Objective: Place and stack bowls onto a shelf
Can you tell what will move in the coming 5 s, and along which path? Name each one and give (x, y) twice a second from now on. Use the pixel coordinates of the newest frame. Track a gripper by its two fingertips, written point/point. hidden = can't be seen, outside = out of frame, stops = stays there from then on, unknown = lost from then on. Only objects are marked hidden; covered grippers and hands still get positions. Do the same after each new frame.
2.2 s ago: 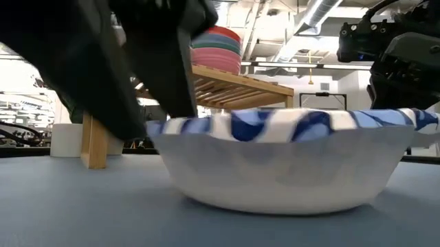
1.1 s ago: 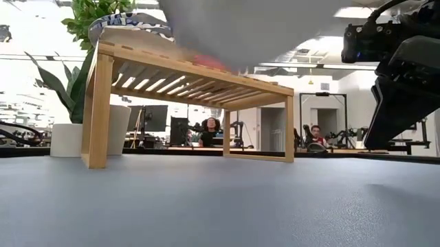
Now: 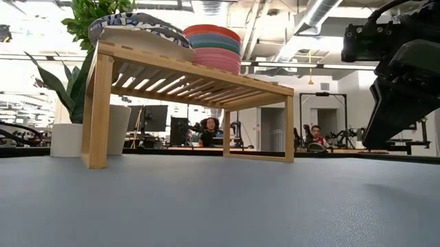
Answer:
white bowl with blue patterned rim: hidden hidden (126, 3) (135, 7) (145, 11) (148, 14) (148, 17) (149, 20) stops
robot's right gripper: (367, 138)/(366, 138) (367, 139)/(366, 138) (367, 139)/(366, 138) (367, 139)/(366, 138) (367, 139)/(366, 138) (367, 139)/(366, 139) (367, 140)/(366, 139) (363, 138)/(362, 137) (338, 82)/(335, 85) outside outside

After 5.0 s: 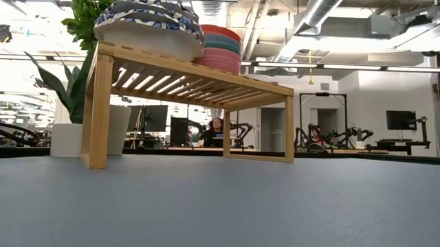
robot's left gripper: outside outside outside outside outside (84, 14)/outside (69, 16)/outside stops
robot's right gripper: outside outside outside outside/(382, 7) (384, 24)/(376, 33) (378, 44)/(370, 53) (364, 52)/(358, 57) (356, 58)/(351, 62) stops

